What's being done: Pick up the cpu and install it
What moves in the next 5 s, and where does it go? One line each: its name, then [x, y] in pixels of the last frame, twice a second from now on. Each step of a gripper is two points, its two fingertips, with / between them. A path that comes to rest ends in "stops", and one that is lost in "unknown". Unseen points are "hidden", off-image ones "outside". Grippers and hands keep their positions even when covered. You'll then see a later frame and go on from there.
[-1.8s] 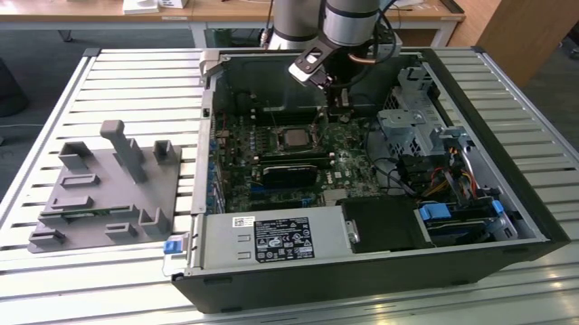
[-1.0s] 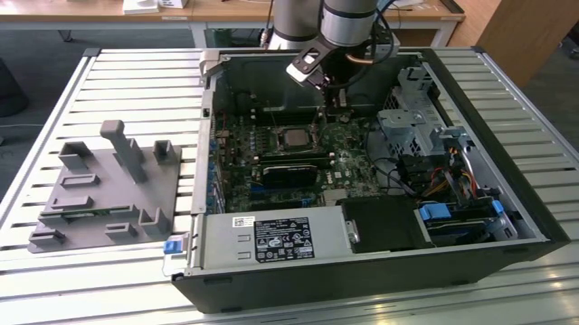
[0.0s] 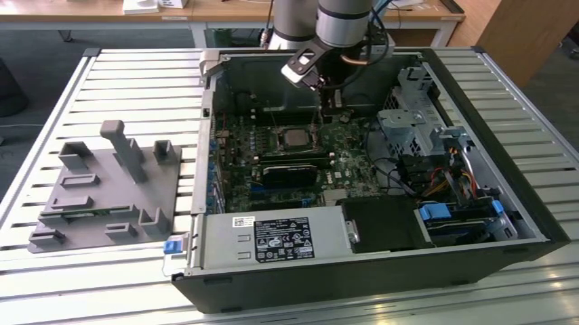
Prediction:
metal CPU socket retention plate: [316, 123] [315, 123] [312, 124] [308, 127] [304, 130] [299, 133] stops
gripper: [326, 132]/[326, 132] [324, 133]/[324, 132] [324, 133]/[324, 133] [323, 133]/[322, 133] [322, 133]/[322, 133] [320, 134]/[320, 133] [318, 135]/[318, 134] [310, 137]/[310, 136] [307, 138]/[307, 137] [302, 139]/[302, 139] [296, 141]/[295, 140]

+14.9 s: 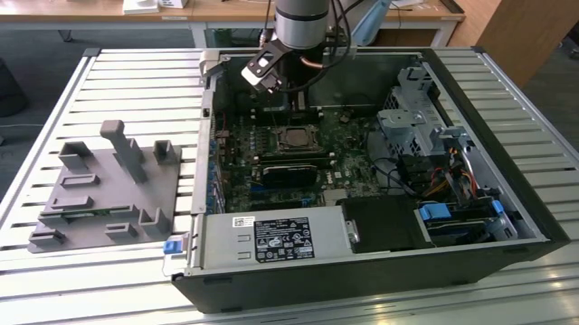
gripper: [295, 135]/[295, 135] [295, 134]/[295, 134] [295, 131]/[295, 131] [296, 125]/[296, 125] stops

